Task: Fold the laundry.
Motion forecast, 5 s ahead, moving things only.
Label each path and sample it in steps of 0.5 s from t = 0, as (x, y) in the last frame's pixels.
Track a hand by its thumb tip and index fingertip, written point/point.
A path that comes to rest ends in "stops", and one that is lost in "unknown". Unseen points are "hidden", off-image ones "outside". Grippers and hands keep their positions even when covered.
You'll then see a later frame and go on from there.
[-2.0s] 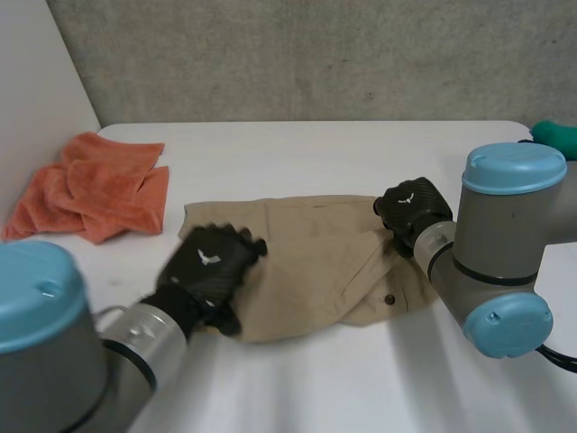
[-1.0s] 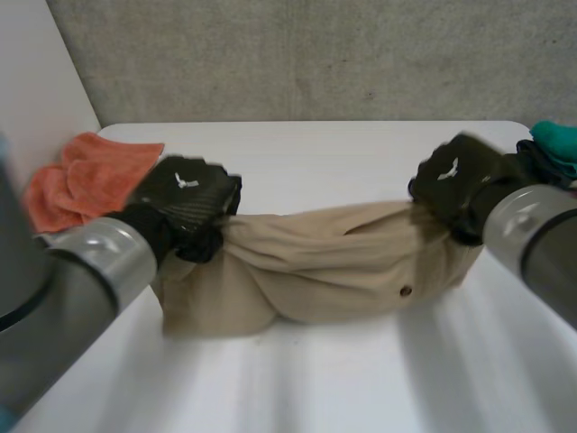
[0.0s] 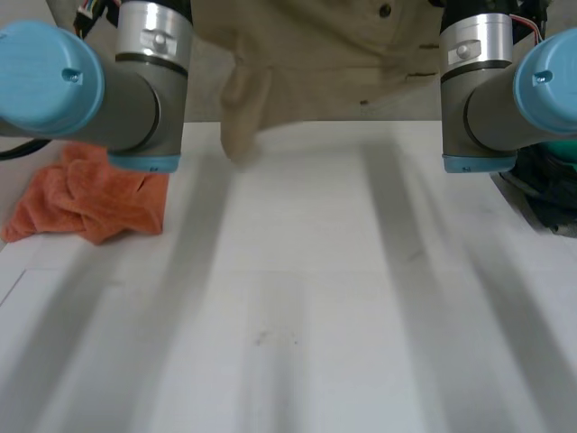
khaki shorts: (316, 52) (311, 204) (311, 310) (308, 304) (308, 302) (308, 300) (310, 295) (314, 278) (317, 254) (321, 236) (326, 247)
left robot hand: outside (243, 250)/(258, 216) (226, 388)/(247, 353) (195, 293)/(232, 220) (196, 275)/(218, 231) (184, 285)/(210, 222) (199, 319)/(220, 267) (221, 305)/(236, 261) (230, 257)/(249, 191) (238, 220)/(262, 136) (234, 219)/(258, 132)
right robot hand: outside (398, 220)/(384, 195) (439, 348)/(423, 327) (435, 334)/(418, 309) (433, 332)/(416, 308) (433, 330)/(416, 305) (436, 323)/(419, 299) (436, 311)/(418, 278) (433, 298)/(413, 250) (432, 276)/(417, 235) (337, 247)/(332, 224)

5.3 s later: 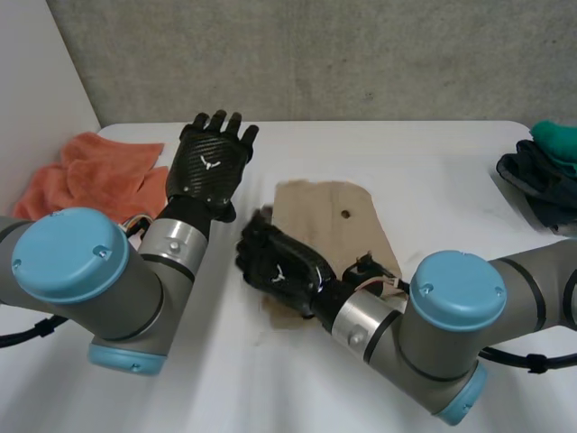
khaki shorts: (329, 254) (329, 260) (331, 265) (327, 253) (323, 240) (352, 220) (432, 188) (511, 156) (559, 135) stops
left robot hand: (229, 218)/(254, 128) (298, 235)/(322, 152) (278, 290)/(297, 218) (282, 274)/(309, 194) (285, 258)/(322, 170) (292, 247)/(335, 152) (304, 241)/(351, 143) (316, 236)/(366, 133) (332, 231)/(388, 120) (263, 185)/(303, 67) (130, 140)/(135, 50)
right robot hand: (265, 233)/(263, 211) (380, 235)/(360, 154) (374, 275)/(357, 211) (364, 265)/(349, 215) (354, 256)/(340, 219) (348, 250)/(335, 221) outside outside outside outside (459, 179)/(440, 76)

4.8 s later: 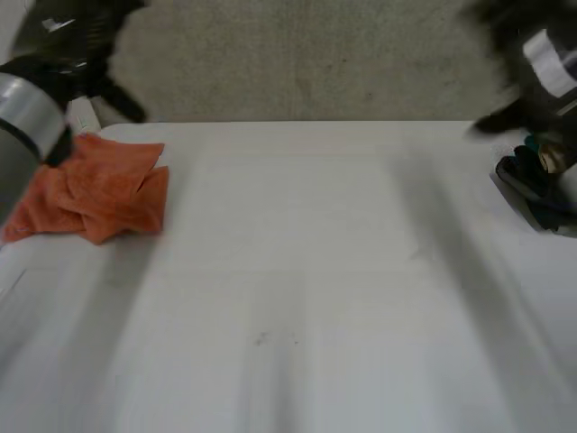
orange towel: (95, 190) (97, 190) (191, 230) (261, 255) (266, 253) (266, 254) (280, 254) (294, 251) stops
left robot hand: (141, 118)/(144, 3) (114, 172)/(120, 120) (234, 216)/(258, 154) (236, 231)/(263, 147) (169, 276)/(194, 214) (174, 296)/(196, 262) (187, 271)/(201, 241) (190, 293)/(215, 239) (222, 334)/(252, 280) (230, 318)/(256, 269) (230, 289)/(252, 244)
right robot hand: (474, 129)/(464, 16) (436, 253)/(402, 166) (441, 285)/(408, 203) (438, 280)/(406, 197) (389, 312)/(350, 233) (358, 317)/(328, 267) (369, 234)/(349, 201) (334, 209)/(300, 154) (377, 292)/(339, 219) (390, 310)/(358, 232) (390, 308)/(364, 230)

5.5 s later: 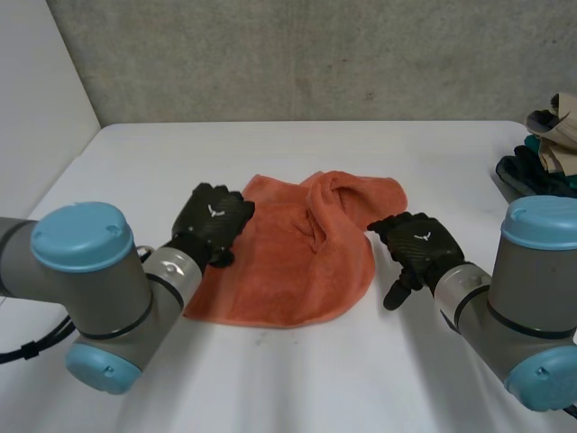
orange towel: (296, 249) (296, 249) (296, 249) (296, 249) (299, 242) (310, 217) (323, 183) (300, 215) (275, 237) (289, 191) (297, 152)
left robot hand: (230, 261)/(248, 219) (235, 281)/(255, 239) (240, 302)/(262, 259) (246, 322)/(270, 278) (254, 305)/(274, 268) (250, 242)/(262, 211) (238, 163)/(244, 134) (211, 173)/(217, 149) (193, 185)/(200, 163) (128, 134)/(131, 111) (96, 116)/(99, 92)
right robot hand: (389, 306)/(370, 227) (389, 315)/(367, 237) (389, 325)/(365, 246) (390, 328)/(364, 250) (391, 329)/(364, 251) (403, 260)/(383, 197) (424, 144)/(413, 105) (415, 158)/(401, 99) (406, 231)/(393, 178) (504, 159)/(491, 126) (544, 105)/(528, 77)

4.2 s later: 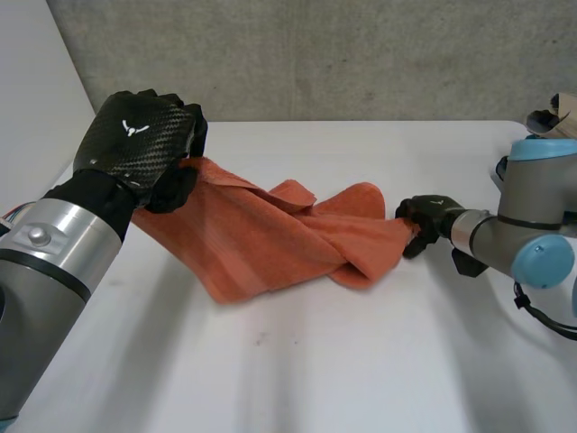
orange towel: (270, 231) (302, 164) (294, 143) (286, 119) (300, 235) (302, 270) (298, 228) (299, 227) (313, 230) (354, 239) (290, 238)
left robot hand: (191, 175)/(197, 153) (86, 106)/(87, 83) (104, 122)/(109, 97) (126, 137)/(132, 109) (142, 268)/(156, 240) (136, 293)/(153, 269) (171, 192)/(184, 161) (174, 191)/(193, 121) (180, 235)/(200, 154) (164, 222)/(182, 135) (168, 226)/(185, 137)
right robot hand: (408, 253)/(398, 217) (568, 96)/(553, 65) (524, 111)/(508, 84) (473, 124)/(458, 101) (478, 247)/(455, 224) (504, 268)/(481, 248) (466, 190)/(456, 160) (475, 195)/(462, 126) (487, 263)/(478, 217) (505, 229)/(498, 204) (274, 218)/(262, 182)

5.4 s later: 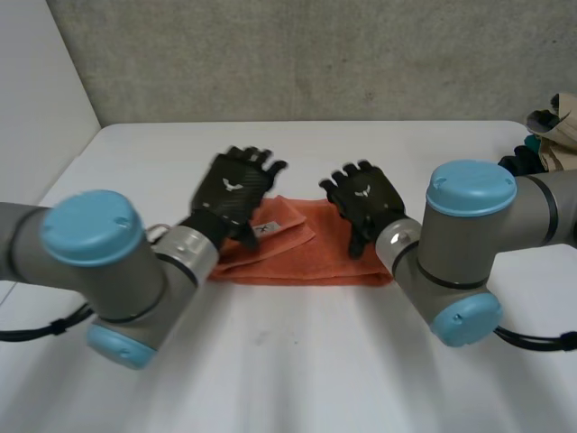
orange towel: (291, 239) (290, 239) (291, 239) (319, 246) (309, 249) (303, 250) (296, 252) (293, 250) (322, 200) (359, 137) (380, 99)
left robot hand: (253, 246)/(284, 164) (196, 214)/(212, 154) (249, 246)/(272, 174) (208, 247)/(224, 177) (196, 242)/(212, 159) (281, 230)/(300, 146) (266, 277)/(281, 204) (264, 239)/(292, 154) (261, 216)/(290, 124) (254, 202)/(282, 107) (250, 194)/(277, 97)
right robot hand: (354, 254)/(323, 184) (366, 272)/(342, 221) (371, 274)/(350, 237) (401, 266)/(384, 238) (297, 242)/(299, 219) (327, 231)/(316, 161) (340, 264)/(320, 196) (327, 300)/(290, 230) (350, 232)/(318, 171) (381, 138)/(362, 91) (399, 81)/(388, 43)

